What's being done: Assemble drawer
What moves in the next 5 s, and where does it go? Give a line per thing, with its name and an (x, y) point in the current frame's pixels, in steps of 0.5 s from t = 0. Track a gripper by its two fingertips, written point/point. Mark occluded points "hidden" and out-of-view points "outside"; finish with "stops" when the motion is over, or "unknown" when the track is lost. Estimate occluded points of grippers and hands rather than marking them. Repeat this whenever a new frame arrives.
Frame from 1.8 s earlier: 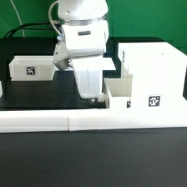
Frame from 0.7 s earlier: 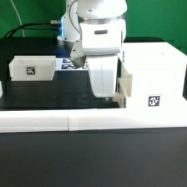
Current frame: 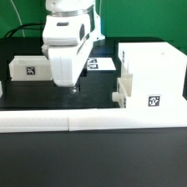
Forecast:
white drawer with knob: (32, 68) (32, 68) (32, 68) (32, 68) (32, 68) (32, 68) (32, 68) (32, 68) (34, 68) (40, 66) (53, 62)
gripper: (75, 92)/(82, 77) (53, 70)/(66, 60) (51, 70)/(68, 61) (38, 58)/(64, 54) (37, 57)/(63, 55) (42, 63)/(66, 61) (43, 69)/(66, 68) (47, 69)/(62, 68) (54, 69)/(55, 69) (55, 69)/(56, 68) (71, 60)/(73, 60)

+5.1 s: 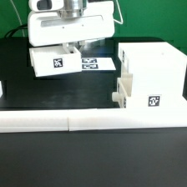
white drawer with knob: (56, 61) (58, 61) (67, 66) (75, 69) (81, 69) (87, 69) (90, 73) (93, 76) (95, 75) (96, 76) (96, 77)
gripper: (73, 59)/(75, 59) (75, 59)/(76, 59) (78, 63)/(79, 63) (78, 65)/(79, 64) (78, 65)/(78, 65) (77, 66)/(77, 65) (82, 73)/(82, 72) (82, 72)/(82, 72) (82, 71)/(82, 70) (83, 73)/(83, 72) (83, 73)/(83, 72)

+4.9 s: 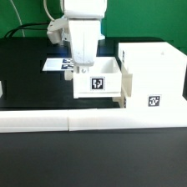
white drawer with knob: (96, 77) (97, 77) (100, 78) (103, 78) (104, 78) (105, 79) (109, 78) (112, 78) (113, 78) stops
gripper: (83, 73)/(83, 72) (85, 73)/(85, 72) (87, 73)/(87, 72) (91, 75)/(91, 74) (91, 75)/(91, 75) (91, 76)/(90, 75) (95, 75)/(95, 74) (96, 75)/(96, 74) (98, 75)/(98, 74) (98, 75)/(98, 74) (101, 76)/(97, 66)

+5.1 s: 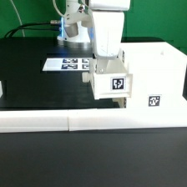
white drawer with knob: (114, 78) (114, 78) (114, 78) (114, 78) (120, 77) (123, 77) (123, 77) (123, 77) (123, 77) (125, 77) (141, 76)
gripper: (100, 73)/(96, 63) (87, 58)/(84, 49) (65, 59)/(64, 50) (62, 76)/(61, 64) (83, 81)/(82, 69) (88, 82)/(89, 69) (88, 83)/(90, 70) (79, 83)/(76, 69) (80, 83)/(77, 69) (96, 79)/(90, 64) (119, 81)/(112, 66)

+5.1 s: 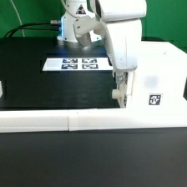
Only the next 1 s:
gripper: (120, 81)/(113, 66) (100, 80)/(96, 65) (71, 74)/(70, 61)

